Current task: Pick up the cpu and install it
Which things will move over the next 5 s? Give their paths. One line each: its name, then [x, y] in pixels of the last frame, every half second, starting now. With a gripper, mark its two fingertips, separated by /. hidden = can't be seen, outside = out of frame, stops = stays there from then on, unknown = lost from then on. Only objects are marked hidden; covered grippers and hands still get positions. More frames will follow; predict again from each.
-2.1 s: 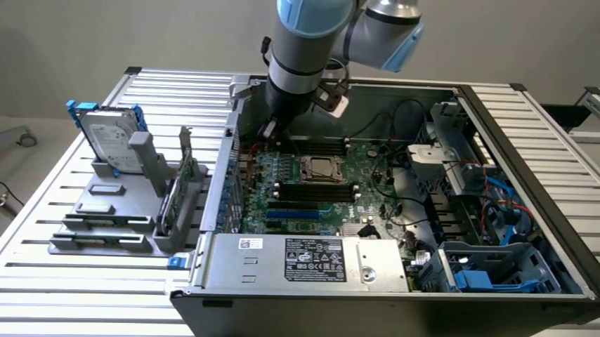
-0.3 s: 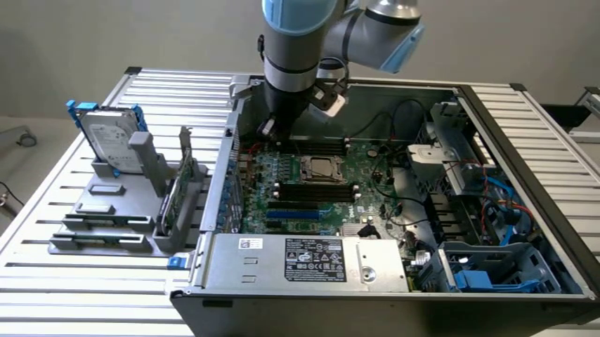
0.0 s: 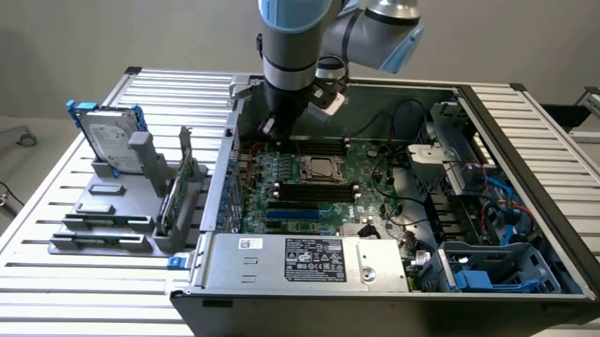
metal CPU socket lever: [298, 145] [299, 144] [303, 144] [313, 146] stops
gripper: [284, 137]/[286, 134] [288, 135]/[291, 132] [295, 135]/[297, 132] [300, 135]/[302, 132] [301, 137]/[304, 134] [302, 138]/[304, 135] [302, 137]/[304, 135] [303, 136]/[304, 136] [305, 138]/[305, 137] [305, 141]/[305, 140] [305, 144]/[306, 144]

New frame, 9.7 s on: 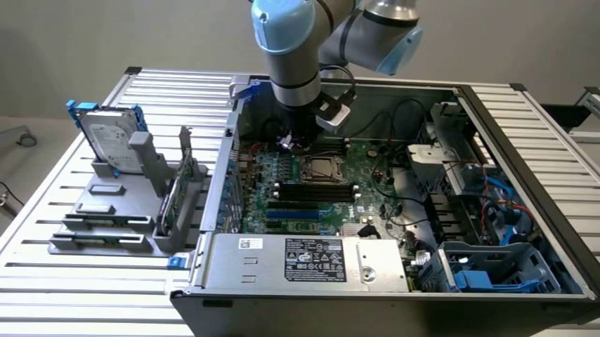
gripper: [311, 152]/[311, 152] [312, 152]/[312, 152] [313, 153]/[313, 153] [314, 153]/[314, 153] [315, 154]/[316, 153] [317, 154]/[317, 154] [318, 154]/[318, 154] [320, 154]/[320, 154] [321, 154]/[322, 154] stops

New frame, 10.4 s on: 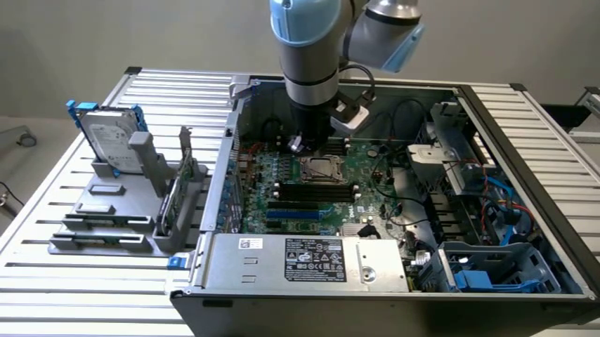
gripper: [320, 155]/[320, 155] [317, 157]/[317, 157] [318, 159]/[318, 159] [319, 161]/[319, 160] [314, 164]/[314, 164] [311, 166]/[311, 166] [309, 169]/[309, 169] [307, 170]/[307, 169] [305, 170]/[306, 170] stops

